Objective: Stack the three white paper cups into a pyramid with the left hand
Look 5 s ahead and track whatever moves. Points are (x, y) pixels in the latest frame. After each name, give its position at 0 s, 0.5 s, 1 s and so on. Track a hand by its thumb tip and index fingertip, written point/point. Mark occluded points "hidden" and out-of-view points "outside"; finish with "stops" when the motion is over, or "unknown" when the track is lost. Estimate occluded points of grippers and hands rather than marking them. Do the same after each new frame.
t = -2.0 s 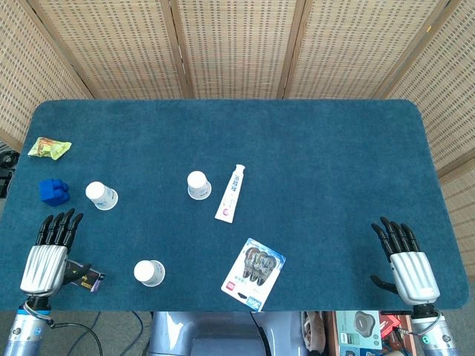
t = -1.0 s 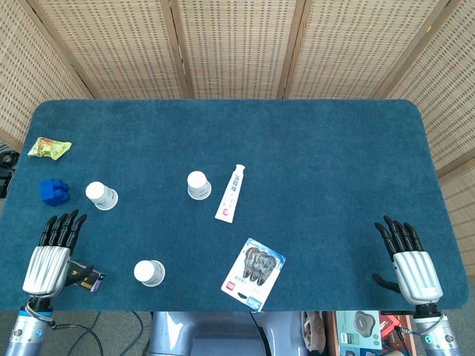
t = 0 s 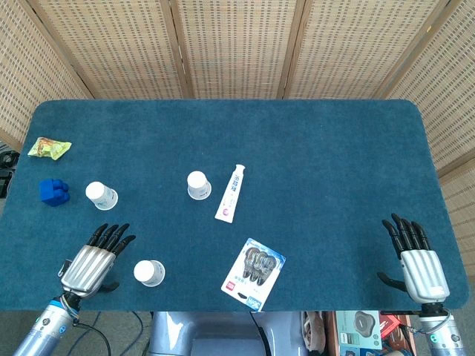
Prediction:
white paper cup: (149, 273) (149, 273) (151, 271) (148, 267) (136, 237) (128, 210) (127, 202) stops
left robot hand: (119, 284)/(135, 237) (135, 285)/(155, 243) (140, 284)/(153, 256) (138, 280)/(149, 252) (126, 250)/(134, 222) (121, 221)/(125, 195) (121, 212)/(122, 186) (123, 210)/(123, 186) (122, 210)/(125, 178) (120, 212)/(125, 167) (135, 205)/(142, 156)

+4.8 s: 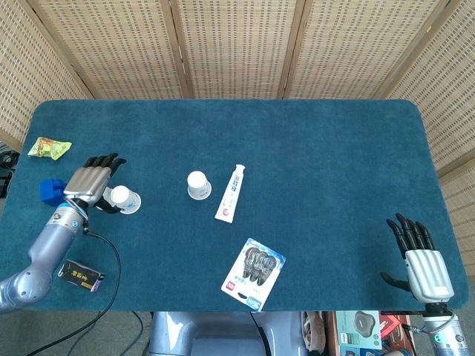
white paper cup: (199, 185) (199, 185) (199, 185) (199, 185) (198, 187) (193, 185) (155, 171) (98, 179) (96, 186) (103, 187) (106, 186)
left robot hand: (120, 211)/(126, 161) (159, 197)/(167, 150) (185, 195)/(194, 154) (194, 195)/(201, 161) (196, 197)/(201, 169) (191, 196)/(196, 169) (152, 183)/(155, 156) (95, 190)/(94, 164) (92, 197)/(92, 172) (100, 197)/(100, 173) (103, 196)/(104, 163)
right robot hand: (381, 273)/(387, 220) (384, 271)/(392, 218) (386, 270)/(395, 217) (388, 268)/(399, 215) (389, 268)/(402, 214) (391, 268)/(404, 214) (388, 269)/(400, 215) stops

